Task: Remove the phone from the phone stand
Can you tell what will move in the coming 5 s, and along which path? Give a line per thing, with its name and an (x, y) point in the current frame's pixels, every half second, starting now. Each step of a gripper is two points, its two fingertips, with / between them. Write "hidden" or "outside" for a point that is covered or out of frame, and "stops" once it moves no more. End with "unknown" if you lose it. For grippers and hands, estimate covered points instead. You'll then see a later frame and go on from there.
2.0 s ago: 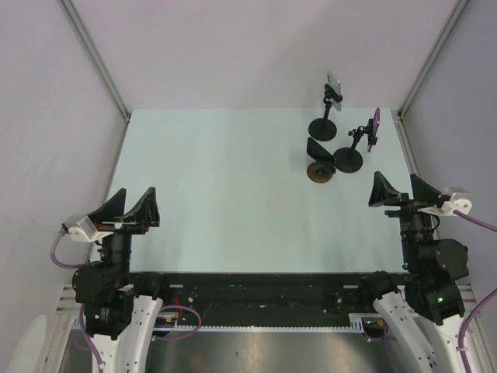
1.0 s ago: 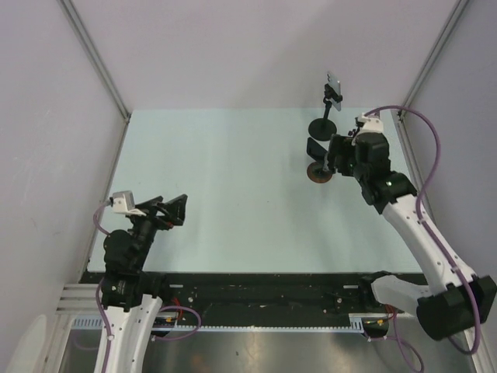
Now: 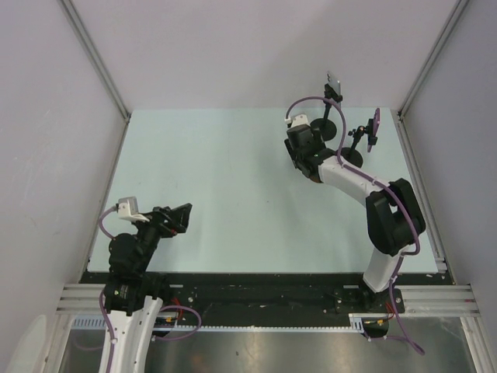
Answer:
black phone: hidden hidden hidden (304, 155) (300, 164) (297, 174) (294, 179) (292, 186) (287, 184) (231, 167) (201, 162)
robot's left gripper: (169, 207)/(189, 203) (169, 207)/(189, 203) (169, 207)/(189, 202) (184, 200)/(205, 194) (242, 186)/(268, 195) (278, 180)/(305, 198) (285, 180)/(300, 189) (290, 187)/(290, 187) (282, 194)/(283, 194) (234, 173)/(234, 173) (201, 166)/(201, 166)
robot's right gripper: (303, 156)/(320, 150) (313, 148)/(316, 147) (310, 144)/(311, 143) (307, 134)/(309, 134) (307, 156)/(308, 157) (303, 164)/(304, 164) (303, 170)/(304, 171) (297, 171)/(306, 175) (304, 155)/(329, 166) (315, 168)/(342, 172) (294, 170)/(321, 170)

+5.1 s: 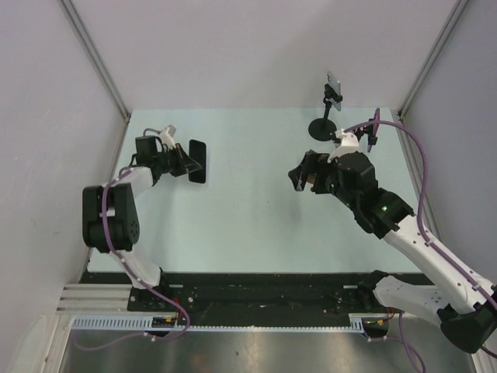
black phone: (197, 162) (196, 167) (198, 173) (197, 175) (197, 175) (198, 176) hidden hidden hidden hidden hidden
robot's left gripper: (200, 166)/(200, 166) (201, 175)/(201, 174) (196, 179)/(201, 176) (184, 177)/(196, 172) (184, 178)/(197, 173) (189, 181)/(203, 177) (186, 182)/(204, 177) (218, 181)/(239, 187) (212, 182)/(233, 191) stops
robot's right gripper: (290, 172)/(317, 172) (276, 181)/(301, 175) (272, 185)/(296, 177) (271, 184)/(295, 174) (275, 182)/(300, 173) (277, 181)/(302, 172) (298, 172)/(324, 165) (316, 173)/(340, 168) (314, 179)/(336, 171) (307, 180)/(326, 170) (294, 185)/(311, 176)

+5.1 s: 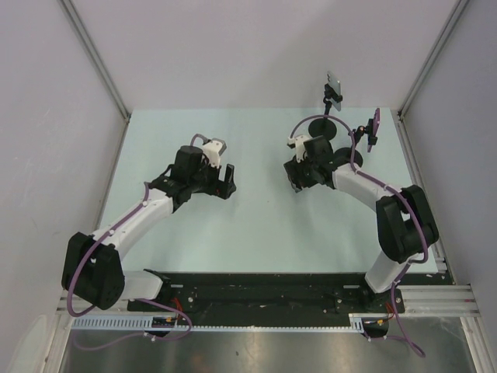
phone stand with round wooden base: hidden (301, 170) (301, 170) (301, 170) (319, 178) (342, 188) (370, 200) (379, 205) stops
robot's right gripper: (293, 186)/(309, 177) (306, 175)/(323, 168) (301, 183)/(316, 175) (299, 185)/(312, 178) (304, 182)/(309, 179) (338, 193)/(345, 191) (373, 203)/(380, 203) (374, 203)/(392, 204) (365, 184)/(394, 186) (366, 131)/(394, 133) (369, 129)/(382, 130)

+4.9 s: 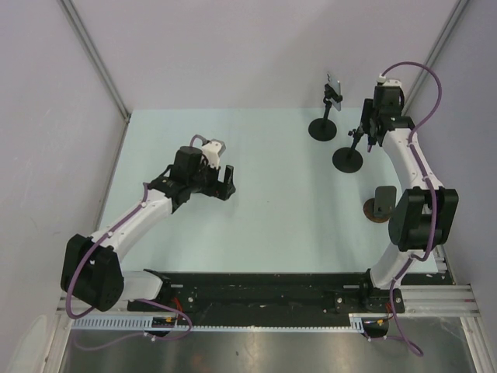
black clamp phone stand: (354, 149) (338, 152) (284, 183) (267, 197) stops
purple phone: (374, 130) (354, 133) (301, 160) (279, 174) stops
robot's left gripper: (213, 181)/(234, 189) (215, 181)/(236, 190) (232, 175)/(252, 188) (253, 169)/(271, 185) (262, 173)/(274, 185) (270, 179)/(275, 184) (271, 180)/(276, 185) (270, 180)/(275, 185) (269, 180)/(275, 185) (270, 180)/(275, 185) (268, 182)/(275, 189)
robot's right gripper: (368, 127)/(384, 129) (353, 132)/(354, 132) (299, 160)/(301, 159) (278, 175)/(280, 174) (276, 176)/(278, 175) (275, 176)/(282, 172) (272, 160)/(285, 155) (273, 163)/(284, 159) (271, 164)/(283, 159) (272, 166)/(284, 161) (274, 169)/(275, 168)

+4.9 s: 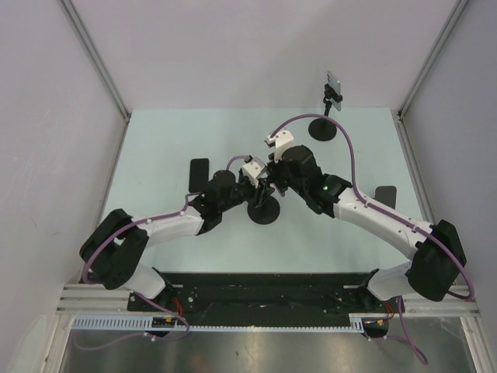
purple phone: (278, 175) (280, 177) (282, 180) (284, 181) (287, 180) (288, 179) (316, 150) (324, 142) (327, 138) (308, 147) (296, 151)
robot's left gripper: (268, 182)/(275, 189) (269, 183)/(274, 188) (271, 185)/(277, 190) (272, 186)/(277, 190) (272, 186)/(277, 190) (272, 186)/(277, 190) (269, 186)/(275, 190) (261, 184)/(274, 194) (246, 156)/(271, 173) (263, 147)/(286, 173) (288, 149)/(304, 176)
robot's right gripper: (274, 169)/(275, 168) (275, 169)/(276, 169) (283, 173)/(284, 172) (288, 172)/(289, 172) (292, 170)/(293, 170) (292, 169)/(293, 169) (320, 142)/(321, 142) (328, 133)/(329, 133) (330, 130)/(331, 130) (314, 137)/(315, 137) (300, 141)/(301, 141)

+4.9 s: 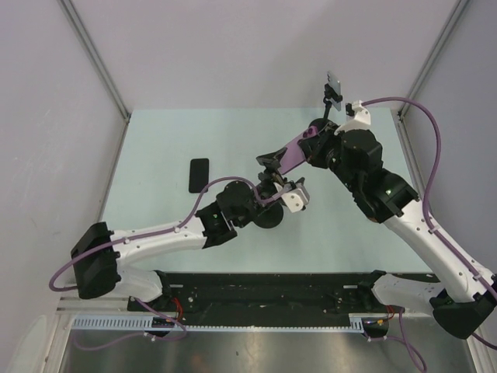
purple phone: (297, 151) (292, 151) (281, 150) (242, 137) (222, 146) (224, 165) (225, 171) (223, 172) stops
robot's left gripper: (287, 149)/(304, 177) (282, 144)/(294, 157) (280, 153)/(280, 153) (244, 147)/(244, 147) (211, 149)/(211, 149) (225, 174)/(225, 174) (225, 176)/(225, 176) (221, 175)/(223, 174) (215, 179)/(221, 175) (208, 168)/(223, 161) (237, 172)/(256, 168)
robot's right gripper: (301, 141)/(302, 141) (297, 140)/(298, 141) (283, 136)/(296, 141) (284, 128)/(309, 129) (312, 128)/(339, 129) (305, 144)/(332, 142) (304, 156)/(332, 154) (305, 158)/(333, 156) (303, 158)/(331, 156) stops

